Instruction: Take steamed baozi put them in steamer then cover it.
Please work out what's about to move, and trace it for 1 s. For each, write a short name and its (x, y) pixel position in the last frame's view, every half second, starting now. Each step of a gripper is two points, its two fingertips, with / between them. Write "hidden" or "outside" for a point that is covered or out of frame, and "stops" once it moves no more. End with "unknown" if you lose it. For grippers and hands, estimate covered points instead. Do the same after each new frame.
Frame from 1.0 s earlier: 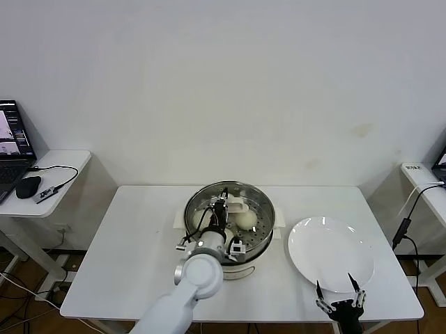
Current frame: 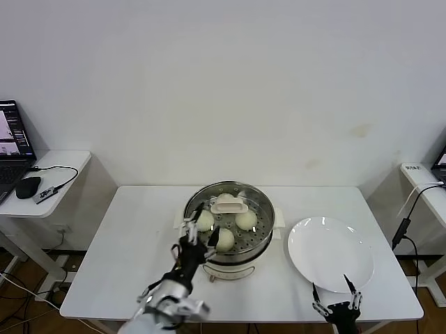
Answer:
robot's left gripper: (204, 203)/(220, 225) (139, 240)/(173, 248) (112, 274)/(146, 274)
robot's right gripper: (344, 274)/(314, 281) (333, 277)/(305, 287) (324, 285)/(296, 296)

